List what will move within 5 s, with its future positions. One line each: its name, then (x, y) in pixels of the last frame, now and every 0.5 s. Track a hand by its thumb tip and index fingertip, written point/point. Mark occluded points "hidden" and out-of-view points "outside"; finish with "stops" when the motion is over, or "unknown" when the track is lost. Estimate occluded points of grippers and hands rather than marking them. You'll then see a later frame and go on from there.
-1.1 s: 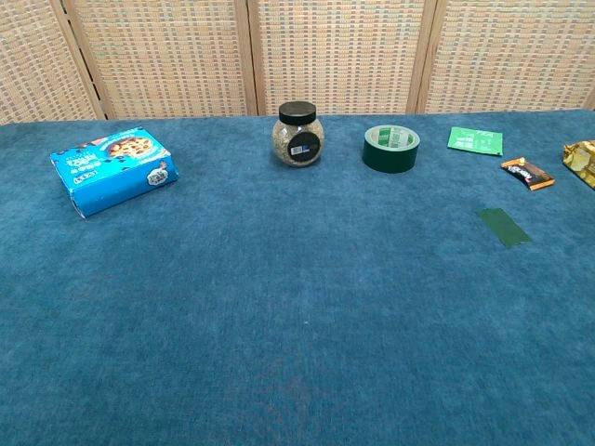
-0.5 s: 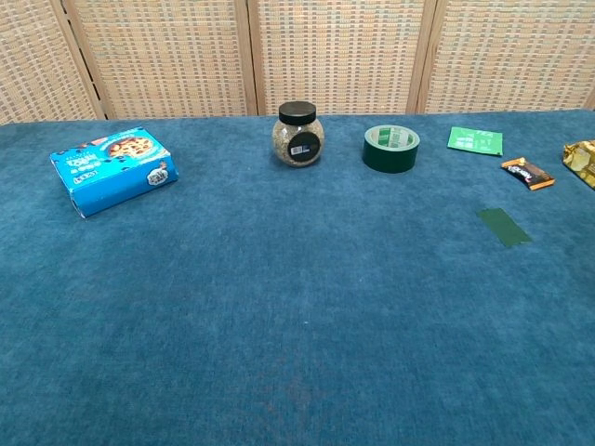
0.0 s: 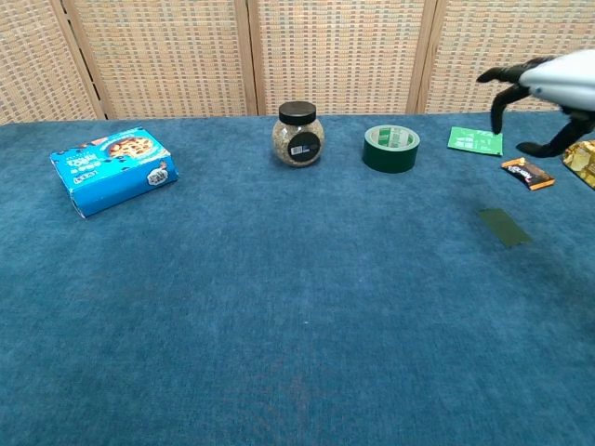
right robot hand: (519, 147)/(496, 131) (485, 193)/(466, 181) (485, 211)/(468, 200) (496, 216)/(481, 207) (508, 223)/(492, 215) (508, 215)/(492, 206) (509, 209)/(497, 202) (503, 206)/(492, 199) (504, 213)/(494, 205) (504, 216)/(496, 208) (502, 215)/(500, 210)

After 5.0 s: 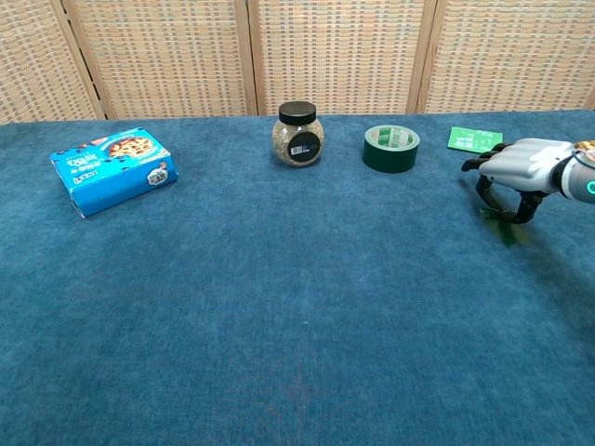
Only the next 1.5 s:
right robot hand: (502, 215)/(500, 210) (502, 214)/(499, 208) (500, 211)/(499, 206) (504, 202)/(502, 198)

